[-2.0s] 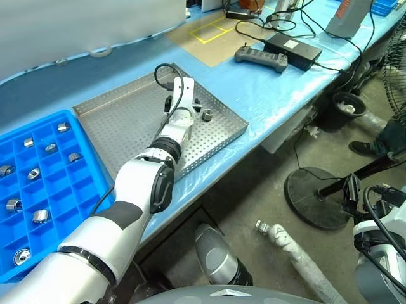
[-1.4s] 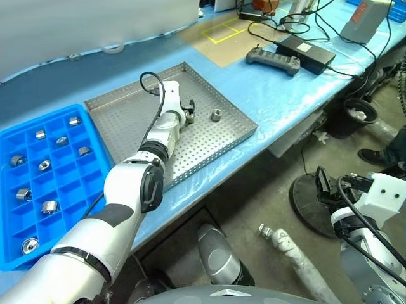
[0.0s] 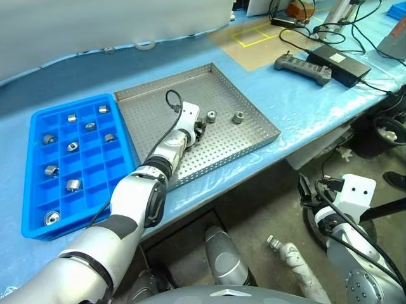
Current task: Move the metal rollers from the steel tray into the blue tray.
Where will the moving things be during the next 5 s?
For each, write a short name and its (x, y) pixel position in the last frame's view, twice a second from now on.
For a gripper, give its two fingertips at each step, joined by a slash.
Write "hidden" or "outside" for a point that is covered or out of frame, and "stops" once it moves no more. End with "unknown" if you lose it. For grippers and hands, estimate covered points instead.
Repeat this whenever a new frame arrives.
metal roller: (197, 124) (189, 116) (162, 97) (146, 96) (148, 97) (157, 96) hidden hidden hidden (156, 94) (153, 89)
metal roller: (211, 117) (218, 117) (237, 118) (243, 107) (263, 107) (260, 105) (260, 105) (259, 105) (258, 104) (258, 107) (257, 113)
metal roller: (238, 117) (244, 118) (263, 123) (269, 114) hidden hidden hidden hidden hidden hidden hidden
left gripper: (193, 121)/(204, 126) (184, 113)/(196, 117) (158, 94)/(172, 96) (141, 94)/(155, 96) (143, 95)/(157, 96) (152, 95)/(165, 96) (147, 97)/(159, 98) (144, 97)/(155, 98) (146, 94)/(158, 94) (148, 93)/(160, 94) (144, 92)/(156, 93)
right gripper: (301, 174)/(327, 178) (279, 172)/(304, 173) (252, 160)/(276, 157) (223, 147)/(246, 144) (219, 117)/(240, 111) (224, 111)/(245, 105) (225, 112)/(247, 107) (227, 114)/(249, 110) (225, 115)/(248, 111) (226, 117)/(248, 113) (224, 121)/(247, 116)

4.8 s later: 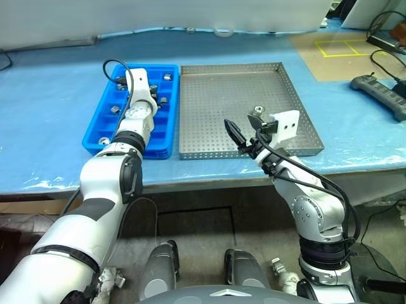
metal roller: (258, 112) (254, 115) (250, 117) (247, 119) (248, 119) (248, 119) (247, 118) hidden hidden (268, 118) (269, 117)
left gripper: (146, 89)/(157, 91) (140, 96)/(153, 97) (135, 102)/(149, 104) (128, 107)/(147, 109) (137, 96)/(159, 98) (146, 84)/(172, 87) (165, 77)/(191, 84) (170, 87)/(193, 97) (176, 97)/(196, 109) (180, 102)/(199, 115) (162, 93)/(185, 103)
right gripper: (225, 120)/(247, 115) (223, 124)/(246, 119) (222, 129)/(244, 123) (221, 132)/(242, 127) (230, 122)/(253, 118) (239, 112)/(264, 110) (255, 105)/(281, 103) (254, 107)/(280, 106) (254, 108)/(280, 108) (258, 113)/(282, 113) (263, 115)/(277, 115)

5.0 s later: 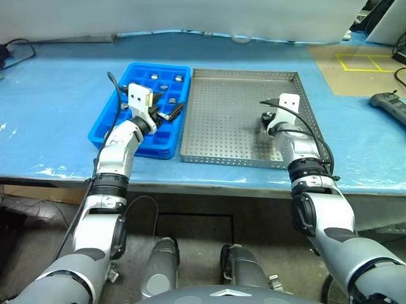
metal roller: hidden (161, 108) hidden hidden (169, 108) hidden (135, 116) (137, 115) (144, 113) (152, 110) (160, 107)
metal roller: (269, 117) (193, 103) (157, 111) (152, 120) (158, 133) hidden (126, 142) (127, 141) hidden hidden hidden
metal roller: hidden (303, 136) (305, 137) (306, 138) (312, 141) hidden (273, 127) (275, 129) (273, 128) (240, 122) (208, 117)
left gripper: (162, 93)/(185, 103) (84, 78)/(115, 80) (71, 78)/(103, 80) (71, 82)/(103, 83) (95, 82)/(124, 85) (197, 89)/(216, 103) (222, 98)/(238, 116) (209, 98)/(225, 116) (201, 96)/(218, 113) (171, 91)/(191, 105) (141, 87)/(165, 97)
right gripper: (263, 115)/(277, 115) (186, 105)/(197, 98) (151, 115)/(161, 106) (147, 125)/(156, 114) (157, 120)/(170, 103) (266, 98)/(291, 94) (294, 118)/(319, 113) (280, 115)/(301, 113) (265, 123)/(278, 124) (231, 119)/(244, 117) (197, 116)/(210, 109)

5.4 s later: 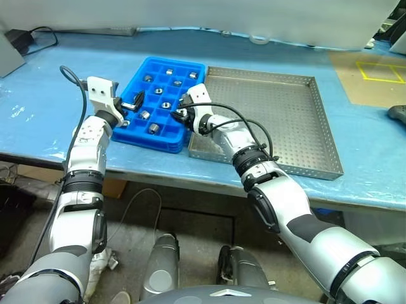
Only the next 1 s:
metal roller: (166, 105) (164, 105) (157, 107)
left gripper: (117, 84)/(143, 91) (124, 82)/(150, 90) (166, 90)/(188, 103)
right gripper: (170, 113)/(183, 103) (167, 110)/(179, 98) (197, 117)/(217, 109)

